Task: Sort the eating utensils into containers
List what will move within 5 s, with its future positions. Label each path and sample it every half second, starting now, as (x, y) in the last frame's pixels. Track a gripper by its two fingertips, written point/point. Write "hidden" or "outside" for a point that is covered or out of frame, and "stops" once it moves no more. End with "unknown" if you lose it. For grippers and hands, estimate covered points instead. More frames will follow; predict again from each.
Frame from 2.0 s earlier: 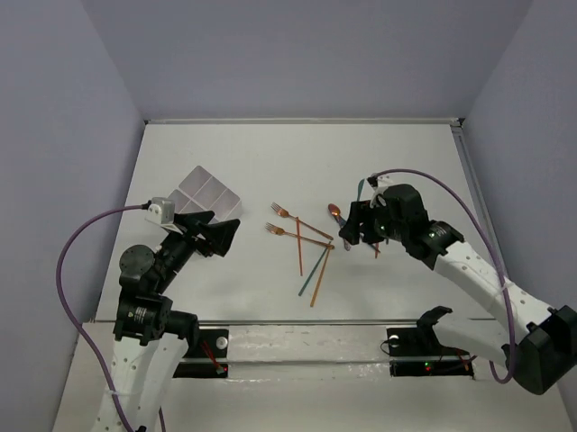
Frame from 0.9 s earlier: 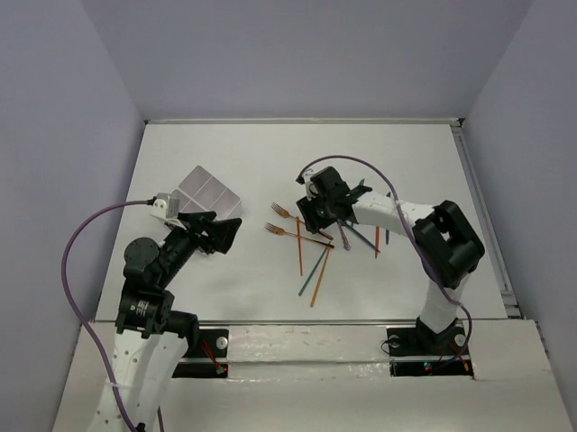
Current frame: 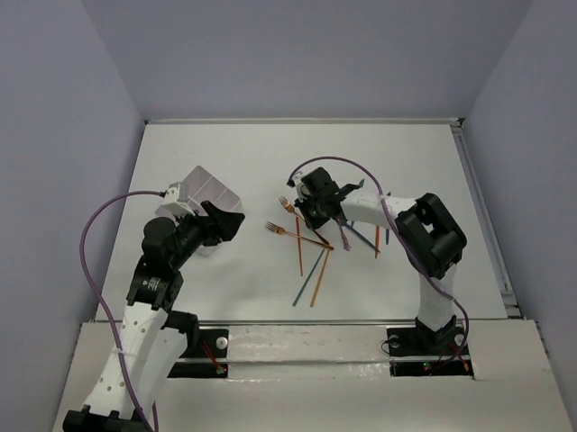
copper fork: (305, 220) (288, 209) (285, 218) (263, 184) (241, 151) (187, 166) (169, 158) hidden (176, 188) hidden hidden
robot's left gripper: (223, 217)/(243, 214) (245, 212)/(260, 208) (255, 197)/(269, 192) (264, 192)/(264, 192) (219, 128)/(219, 128) (156, 147)/(156, 147) (142, 138)/(142, 138) (157, 146)/(157, 146) (161, 156)/(183, 150) (183, 136)/(210, 129) (230, 208)/(251, 206)
robot's right gripper: (307, 226)/(307, 226) (294, 213)/(294, 213) (287, 223)/(287, 223) (285, 224)/(287, 222) (282, 220)/(300, 205) (290, 211)/(311, 201) (291, 213)/(310, 204) (290, 217)/(309, 208) (289, 218)/(304, 210) (293, 227)/(303, 220) (299, 244)/(308, 236)

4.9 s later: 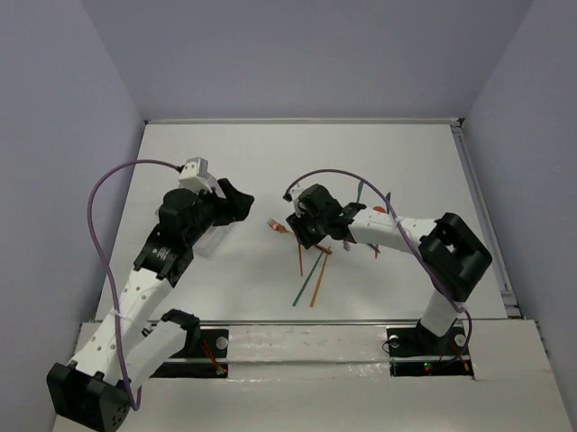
copper fork: (299, 237) (300, 235) (302, 227) (302, 217) (298, 219) (283, 206) (216, 161) hidden hidden hidden hidden
robot's left gripper: (229, 199)/(251, 196) (233, 218)/(252, 215) (241, 217)/(258, 213) (259, 217)/(275, 213) (282, 202)/(287, 201) (278, 188)/(279, 188) (210, 135)/(211, 135) (161, 140)/(161, 140) (167, 146)/(167, 146) (164, 153)/(182, 146) (188, 141)/(214, 134)
robot's right gripper: (298, 242)/(307, 234) (304, 243)/(307, 240) (310, 239)/(310, 239) (304, 225)/(304, 225) (301, 229)/(301, 229) (296, 230)/(302, 224) (299, 220)/(316, 207) (302, 219)/(319, 209) (301, 219)/(318, 210) (302, 219)/(319, 210) (313, 217)/(326, 212)

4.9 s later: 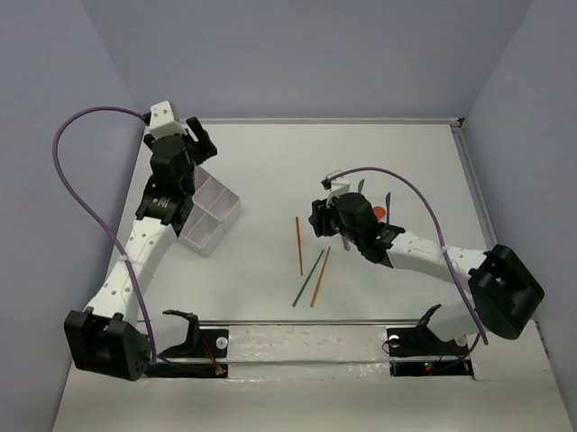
dark blue plastic fork: hidden hidden (358, 234) (358, 234) (356, 235) (353, 237) (349, 239) (334, 239) (316, 234) (306, 233) (298, 237)
robot's left gripper: (180, 140)/(205, 131) (222, 197)/(245, 197) (226, 213)/(249, 217) (227, 214)/(250, 219) (227, 214)/(250, 220) (228, 214)/(250, 220) (228, 215)/(251, 221) (227, 214)/(249, 220) (236, 215)/(257, 220) (268, 224)/(285, 224) (281, 215)/(292, 215)
robot's right gripper: (311, 217)/(324, 211) (324, 213)/(335, 211) (369, 211)/(381, 212) (356, 221)/(366, 221) (355, 233)/(364, 232) (351, 241)/(357, 240) (350, 244)/(352, 244) (336, 246)/(337, 245) (315, 244)/(316, 244) (300, 242)/(301, 242) (297, 245)/(298, 245)

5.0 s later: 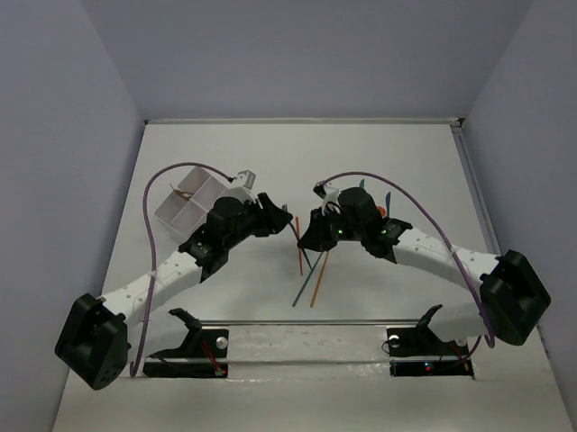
dark blue plastic fork: (298, 237) (299, 238) (243, 178) (193, 163) hidden hidden hidden hidden hidden hidden hidden
robot's left gripper: (281, 215)/(292, 214) (287, 211)/(287, 211) (238, 160)/(238, 160) (164, 146)/(164, 146) (156, 134)/(156, 134) (162, 151)/(162, 151) (165, 156)/(181, 150) (185, 129)/(217, 118) (219, 172)/(247, 171) (229, 199)/(254, 204) (232, 201)/(257, 207)
robot's right gripper: (297, 245)/(298, 245) (298, 248)/(302, 246) (308, 252)/(320, 241) (317, 261)/(330, 251) (317, 262)/(329, 251) (315, 261)/(327, 251) (315, 259)/(328, 250) (324, 256)/(337, 252) (330, 246)/(345, 244) (327, 223)/(344, 224) (328, 215)/(341, 216)

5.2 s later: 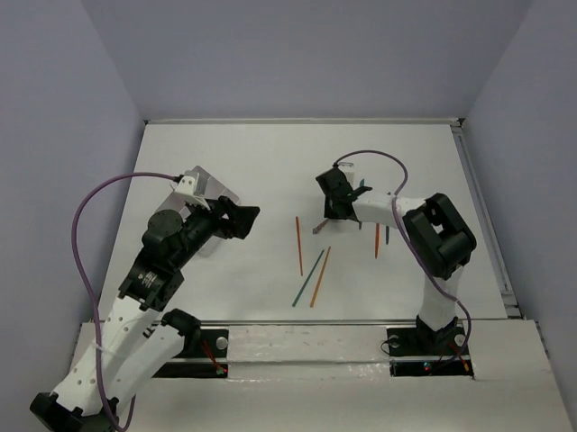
iridescent metal spoon: (331, 216) (334, 214) (325, 210) (305, 233) (300, 239) (301, 238) (302, 237) (277, 223) (241, 202) (204, 181) hidden
robot's left gripper: (233, 201)/(258, 207) (235, 202)/(259, 207) (251, 206)/(273, 208) (273, 204)/(291, 203) (284, 208)/(297, 207) (288, 208)/(295, 207) (289, 209)/(297, 208) (295, 209)/(296, 209) (250, 178)/(250, 178) (193, 161)/(194, 161) (202, 149)/(203, 148)
robot's right gripper: (332, 211)/(339, 212) (334, 212)/(334, 212) (321, 205)/(321, 205) (296, 227)/(296, 227) (292, 234)/(292, 234) (292, 234)/(292, 234) (294, 230)/(294, 230) (292, 231)/(293, 229) (294, 234)/(307, 220) (303, 241)/(317, 227) (304, 240)/(318, 227)

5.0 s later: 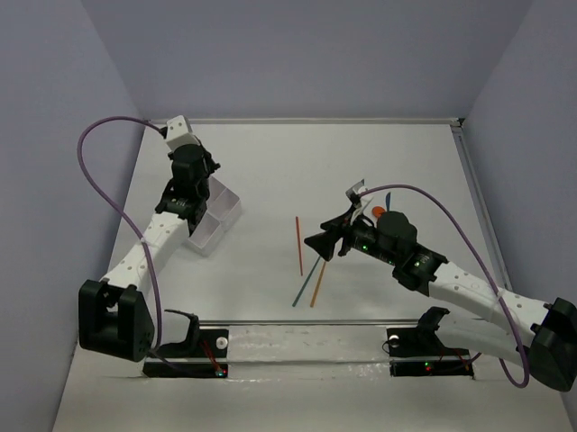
orange plastic spoon: (378, 232) (378, 232) (378, 232) (378, 232) (376, 231) (375, 221) (345, 216) (317, 222) (308, 223) (274, 201) (211, 156)
robot's left gripper: (202, 149)/(203, 149) (203, 155)/(210, 152) (203, 146)/(225, 139) (218, 172)/(240, 173) (217, 189)/(240, 193) (222, 190)/(244, 195) (257, 200)/(274, 202) (291, 202)/(307, 200) (315, 195)/(316, 195) (275, 175)/(276, 175) (206, 130)/(208, 129)
robot's right gripper: (304, 240)/(318, 227) (309, 231)/(326, 220) (334, 218)/(346, 216) (372, 217)/(378, 218) (375, 229)/(381, 230) (377, 226)/(377, 226) (342, 205)/(342, 205) (314, 225)/(314, 225) (310, 228)/(310, 227) (306, 230)/(319, 221) (308, 230)/(322, 220)

